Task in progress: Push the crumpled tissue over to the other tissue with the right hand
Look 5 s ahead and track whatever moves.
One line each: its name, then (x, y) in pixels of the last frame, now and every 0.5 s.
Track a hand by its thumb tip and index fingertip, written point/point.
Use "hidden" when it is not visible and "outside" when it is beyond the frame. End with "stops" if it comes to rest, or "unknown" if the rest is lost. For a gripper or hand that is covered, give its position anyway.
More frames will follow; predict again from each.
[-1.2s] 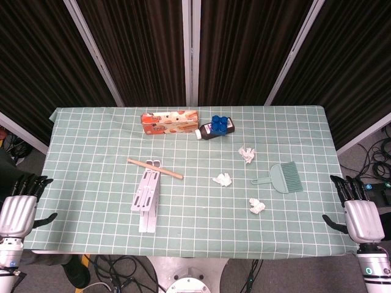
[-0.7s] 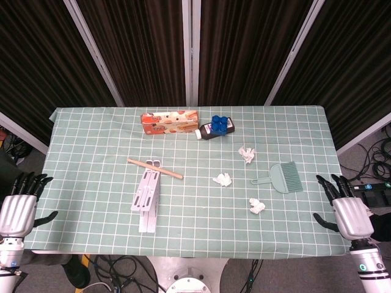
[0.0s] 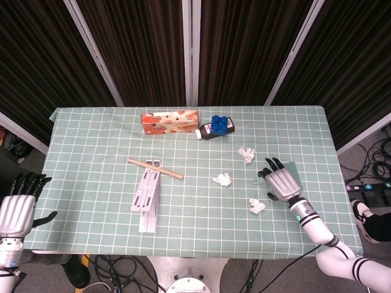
green hand brush: (282, 178) (282, 177) (283, 175) (275, 154) hidden (231, 171) (258, 184) (271, 205) (252, 200) (234, 185) (259, 174)
crumpled white tissue: (247, 154) (247, 154) (247, 154) (247, 154) hidden hidden (217, 177) stops
crumpled white tissue: (223, 179) (223, 179) (223, 179) (223, 179) (221, 183) (217, 190) (215, 193) (215, 193) (215, 193) (211, 193) (209, 193)
crumpled white tissue: (257, 206) (257, 206) (257, 206) (257, 206) (257, 206) (257, 206) (257, 206) (257, 206) hidden (223, 189) (223, 189)
right robot hand: (268, 194)/(258, 176) (265, 188)/(257, 173) (264, 183)/(258, 175) (257, 159)/(254, 151) (230, 163)/(225, 156) (222, 176)/(217, 169) (250, 186)/(247, 179) (261, 203)/(260, 195) (241, 196)/(241, 188) (223, 183)/(222, 175) (244, 176)/(242, 167)

